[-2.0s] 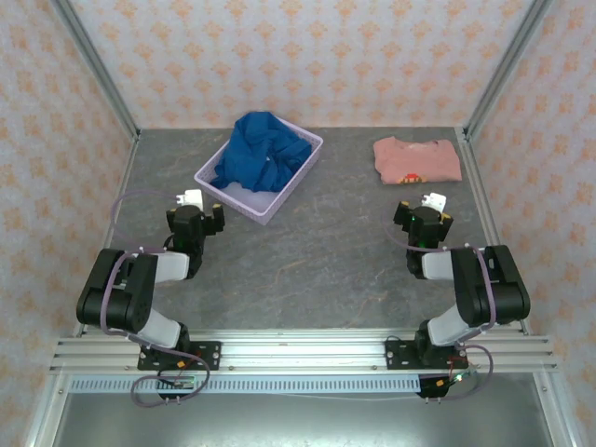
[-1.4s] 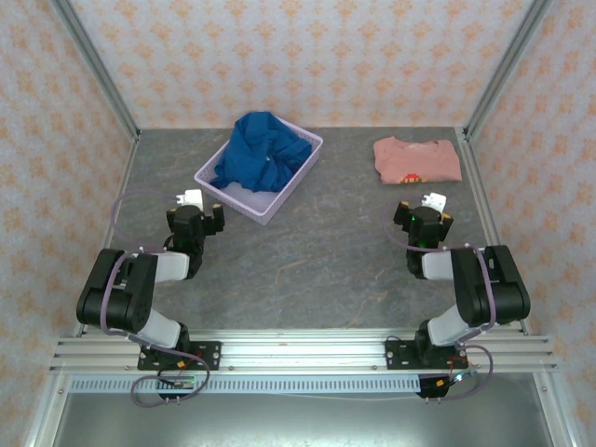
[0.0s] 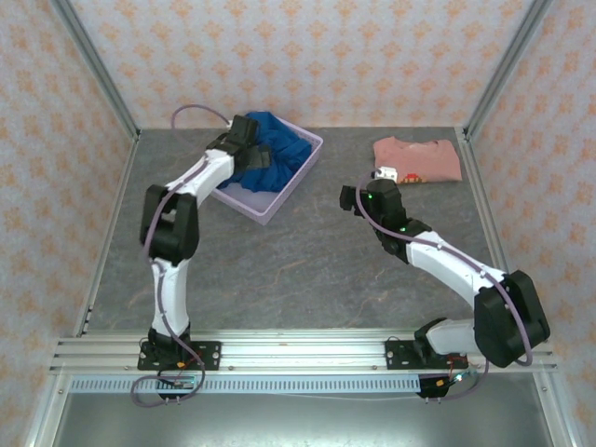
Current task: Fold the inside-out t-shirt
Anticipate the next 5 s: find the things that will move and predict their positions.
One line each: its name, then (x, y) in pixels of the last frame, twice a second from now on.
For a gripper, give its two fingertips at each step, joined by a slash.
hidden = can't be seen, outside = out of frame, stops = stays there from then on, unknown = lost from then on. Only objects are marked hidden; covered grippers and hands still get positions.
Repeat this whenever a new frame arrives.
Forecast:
blue t-shirt: (261, 155) (263, 153) (266, 134) (312, 166) (371, 225) (371, 225) (371, 225) (371, 225) (370, 225) (369, 225) (331, 208)
purple plastic basket: (259, 169) (261, 167) (262, 167) (262, 167) (261, 166) (257, 165) (190, 174) (157, 157) stops
robot's left gripper: (231, 160)/(261, 156) (262, 155)/(263, 155) (254, 70)/(256, 70) (345, 130)/(348, 131) (264, 168)/(296, 175) (280, 182)/(293, 188) (226, 182)/(227, 182) (191, 157)/(201, 160) (254, 181)/(275, 186) (314, 216)/(322, 220) (290, 181)/(290, 181)
robot's right gripper: (350, 189)/(381, 193) (351, 192)/(382, 198) (369, 179)/(405, 186) (426, 159)/(465, 175) (395, 183)/(431, 192) (381, 184)/(415, 193) (375, 187)/(407, 196) (371, 201)/(404, 208) (377, 238)/(400, 243) (373, 251)/(383, 254) (388, 179)/(388, 179)

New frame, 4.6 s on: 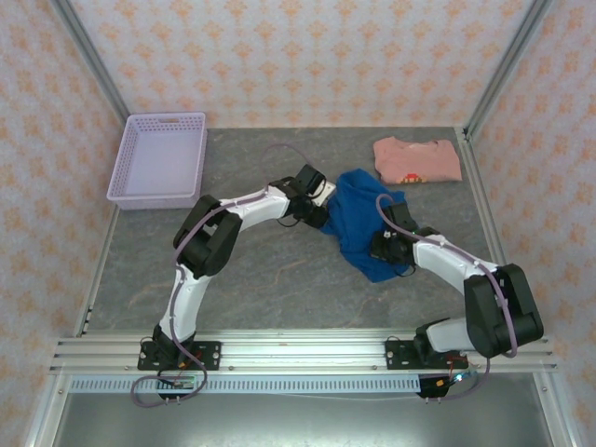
blue t-shirt: (369, 224) (322, 204) (287, 188) (301, 185) (283, 172) (254, 191) (297, 227) (296, 221) (293, 212) (300, 199) (332, 161)
robot's left gripper: (321, 218)/(323, 219) (265, 146)/(265, 146) (181, 93)/(181, 93) (163, 88)/(163, 88) (101, 59)/(101, 59) (180, 6)/(180, 6) (269, 110)/(292, 115) (335, 212)/(352, 225) (359, 266)/(367, 282) (336, 219)/(336, 219) (216, 108)/(216, 108)
robot's right gripper: (377, 250)/(379, 251) (395, 152)/(395, 152) (435, 92)/(435, 92) (466, 81)/(466, 81) (456, 90)/(456, 90) (402, 138)/(402, 138) (391, 170)/(391, 170) (404, 163)/(404, 163) (403, 163)/(403, 163) (412, 139)/(412, 140) (503, 72)/(503, 72)

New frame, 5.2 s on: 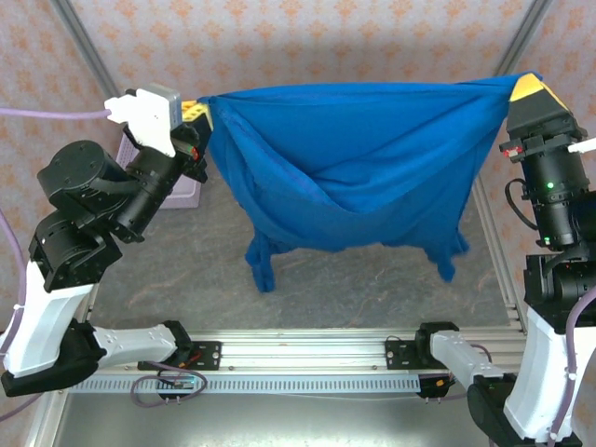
blue t-shirt: (354, 165) (325, 160) (316, 156) (308, 182) (304, 203) stops
robot's left gripper: (203, 102)/(203, 102) (207, 52)/(207, 52) (184, 34)/(184, 34) (264, 252)/(264, 252) (260, 257)/(279, 265) (346, 252)/(357, 269) (343, 251)/(352, 265) (340, 253)/(349, 266) (342, 254)/(352, 269) (343, 255)/(349, 263) (347, 258)/(347, 258)
robot's right gripper: (524, 74)/(524, 74) (449, 41)/(449, 41) (459, 5)/(459, 5) (412, 209)/(412, 209) (408, 230)/(409, 230) (407, 230)/(407, 230) stops

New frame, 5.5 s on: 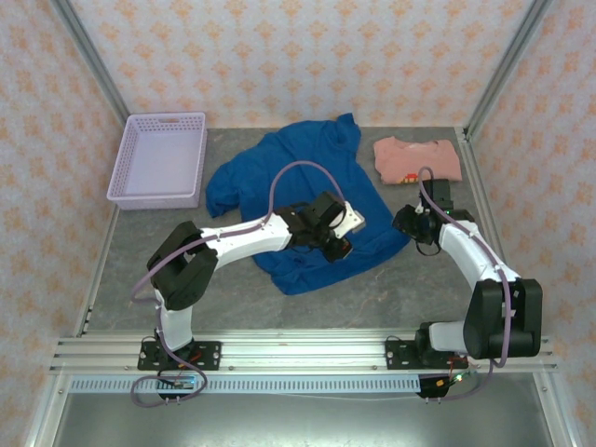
robot's left gripper: (348, 249)/(348, 249) (346, 250)/(346, 250) (343, 252)/(343, 252) (342, 246)/(351, 257) (345, 253)/(345, 253) (339, 228)/(339, 228) (335, 213)/(335, 213) (329, 204)/(329, 204) (319, 200)/(319, 200) (319, 199)/(320, 200) (305, 196)/(305, 196)
robot's right gripper: (399, 223)/(409, 228) (370, 240)/(383, 254) (363, 243)/(363, 243) (362, 237)/(362, 237) (365, 232)/(370, 241) (339, 256)/(349, 254) (327, 246)/(335, 242) (316, 229)/(324, 225) (311, 215)/(319, 212) (297, 204)/(309, 199) (301, 204)/(316, 198)

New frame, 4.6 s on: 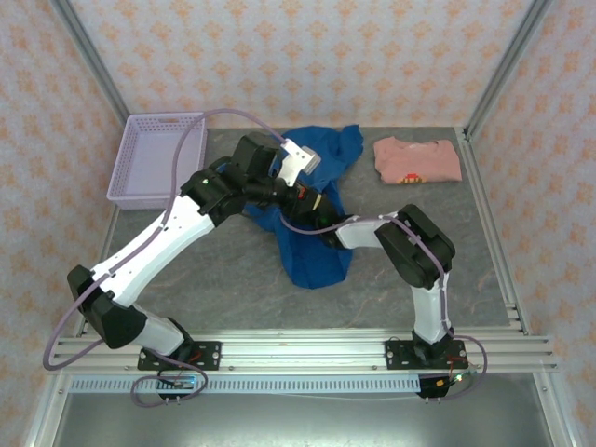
blue t-shirt: (300, 196) (295, 197) (294, 198) (293, 199) (289, 199) (287, 204) (285, 206) (282, 215) (280, 222) (277, 223) (275, 224)
robot's left gripper: (319, 198)/(319, 198) (302, 200)/(302, 200) (306, 198)/(306, 198) (301, 174)/(301, 174) (262, 154)/(263, 154) (212, 157)/(212, 157) (233, 163)/(233, 163) (219, 154)/(220, 154) (240, 180)/(241, 180) (260, 159)/(260, 159) (263, 170)/(263, 170)
robot's right gripper: (296, 204)/(309, 199) (304, 204)/(319, 198) (300, 196)/(317, 186) (293, 199)/(313, 184) (302, 203)/(303, 202) (312, 207)/(312, 207) (294, 213)/(294, 213) (289, 198)/(289, 198) (285, 192)/(286, 190) (282, 233)/(292, 222) (278, 217)/(288, 209)

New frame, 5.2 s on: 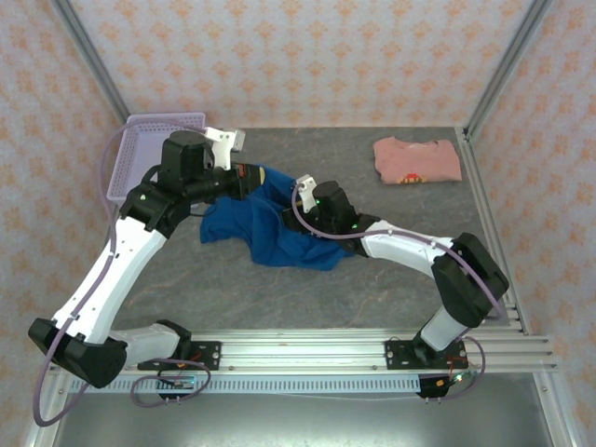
blue t-shirt: (275, 223) (277, 224) (277, 226) (279, 225) (281, 224) (276, 218) (267, 210) (259, 201) (264, 211) (275, 217) (276, 218)
robot's left gripper: (262, 172)/(263, 172) (257, 179)/(258, 179) (259, 187)/(259, 187) (262, 186)/(262, 186) (264, 176)/(264, 176) (270, 173)/(271, 173) (266, 155)/(266, 155) (263, 143)/(263, 143) (209, 155)/(209, 155) (222, 179)/(222, 179) (217, 203)/(220, 202)
robot's right gripper: (284, 213)/(295, 206) (282, 213)/(296, 208) (276, 215)/(291, 211) (277, 210)/(287, 210) (274, 226)/(282, 225) (270, 222)/(282, 217) (259, 215)/(278, 207) (256, 213)/(272, 208) (284, 214)/(285, 214) (280, 194)/(281, 194) (295, 172)/(295, 172)

